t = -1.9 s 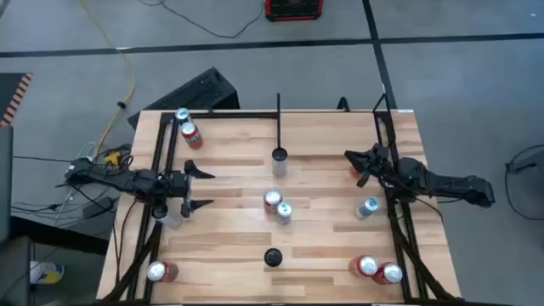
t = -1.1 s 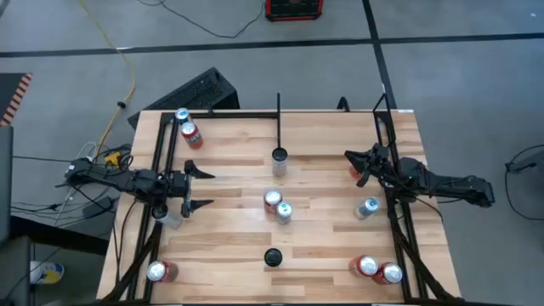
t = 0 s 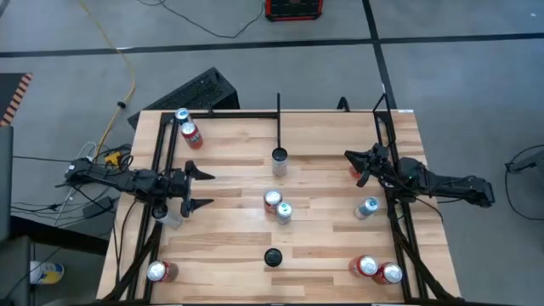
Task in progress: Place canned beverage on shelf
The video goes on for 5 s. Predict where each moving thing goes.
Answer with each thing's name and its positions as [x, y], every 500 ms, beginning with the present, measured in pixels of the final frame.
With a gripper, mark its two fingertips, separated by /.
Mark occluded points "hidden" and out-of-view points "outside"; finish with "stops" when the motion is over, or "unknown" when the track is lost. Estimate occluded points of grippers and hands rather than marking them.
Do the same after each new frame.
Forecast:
robot's left gripper: [215, 178]/[214, 200] [209, 163]/[212, 186] [207, 155]/[211, 179] [207, 121]/[220, 140] [208, 120]/[221, 138] [215, 123]/[227, 141] [217, 124]/[228, 141] [219, 126]/[229, 144] [221, 132]/[230, 149] stops
robot's right gripper: [344, 153]/[345, 151] [344, 153]/[345, 151] [348, 149]/[348, 147] [350, 146]/[351, 143] [330, 148]/[331, 144] [342, 159]/[347, 146] [356, 155]/[366, 142] [357, 157]/[370, 145] [363, 162]/[376, 151] [361, 166]/[375, 157] [358, 167]/[372, 158]

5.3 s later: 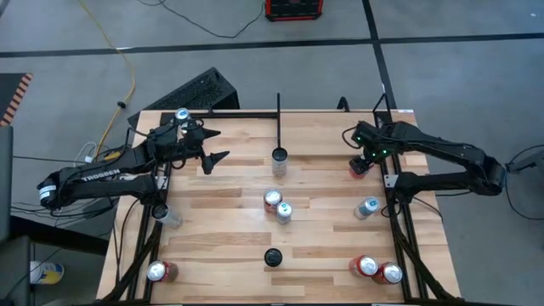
red soda can: [360, 167] [346, 153] [332, 140] [318, 130] [309, 128] [309, 128] [309, 128] [307, 126] [301, 122] stops
robot's right gripper: [358, 167]/[372, 158] [358, 162]/[369, 155] [344, 142]/[355, 133] [311, 129]/[319, 118] [309, 126]/[317, 115] [321, 134]/[328, 124] [320, 137]/[320, 137] [314, 135]/[314, 135] [306, 127]/[306, 127] [302, 137]/[302, 137] [304, 128]/[304, 128]

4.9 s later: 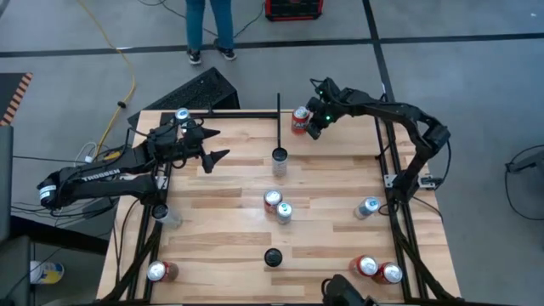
robot's right gripper: [304, 130]/[304, 130] [300, 126]/[301, 126] [296, 122]/[297, 122] [296, 123]/[296, 123] [297, 121]/[298, 121] [298, 118]/[298, 118] [301, 121]/[301, 121] [310, 135]/[310, 135] [307, 167]/[307, 167] [301, 161]/[301, 160] [296, 139]/[296, 139]

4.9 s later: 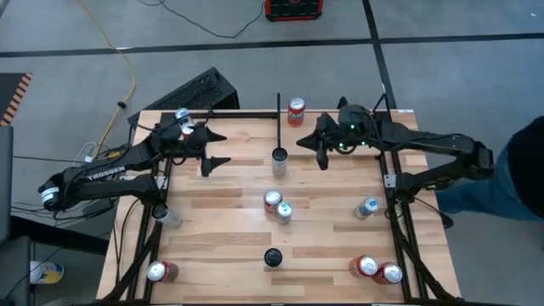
red soda can: [272, 202] [272, 202] [272, 202] [272, 202] [272, 202] [272, 202] [272, 202] [272, 202] [271, 200] [268, 191] [279, 175]
robot's left gripper: [228, 138]/[231, 157] [232, 141]/[237, 159] [226, 133]/[235, 149] [245, 162]/[243, 186] [277, 184]/[267, 206] [286, 189]/[276, 209] [283, 188]/[274, 207] [282, 191]/[274, 210] [281, 193]/[275, 207] [277, 184]/[272, 199] [285, 163]/[280, 182]
robot's right gripper: [296, 144]/[296, 144] [289, 143]/[290, 143] [297, 175]/[297, 174] [306, 180]/[306, 179] [306, 183]/[306, 183] [307, 183]/[307, 182] [307, 182]/[307, 182] [307, 182]/[306, 181] [306, 182]/[306, 181] [306, 182]/[306, 181] [314, 176]/[314, 175]

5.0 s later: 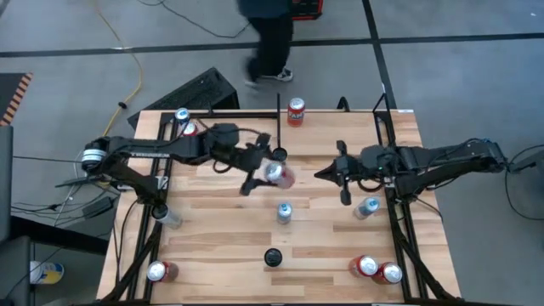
red soda can: [279, 175] [298, 158] [308, 147] [317, 138] [317, 137] [317, 138] [317, 138] [316, 137] [316, 124] stops
robot's left gripper: [285, 163]/[280, 182] [320, 127]/[320, 143] [326, 127]/[327, 141] [322, 127]/[324, 143] [323, 122]/[325, 140] [291, 111]/[291, 133] [252, 144]/[252, 167] [236, 147]/[238, 169] stops
robot's right gripper: [314, 176]/[314, 175] [325, 158]/[325, 157] [326, 157]/[326, 156] [326, 153]/[326, 152] [327, 154]/[327, 153] [323, 160]/[324, 159] [319, 150]/[320, 150] [312, 144]/[313, 144] [312, 129]/[313, 129] [319, 134]/[319, 133] [321, 124]/[321, 123]

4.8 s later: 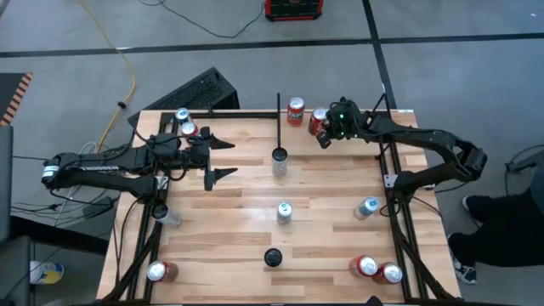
robot's right gripper: [322, 128]/[322, 127] [319, 124]/[320, 124] [314, 124]/[315, 123] [307, 120]/[308, 119] [307, 118]/[307, 117] [336, 117]/[337, 117] [331, 114]/[331, 114] [326, 116]/[326, 116] [322, 124]/[322, 124] [311, 120]/[311, 120] [308, 114]/[309, 113]

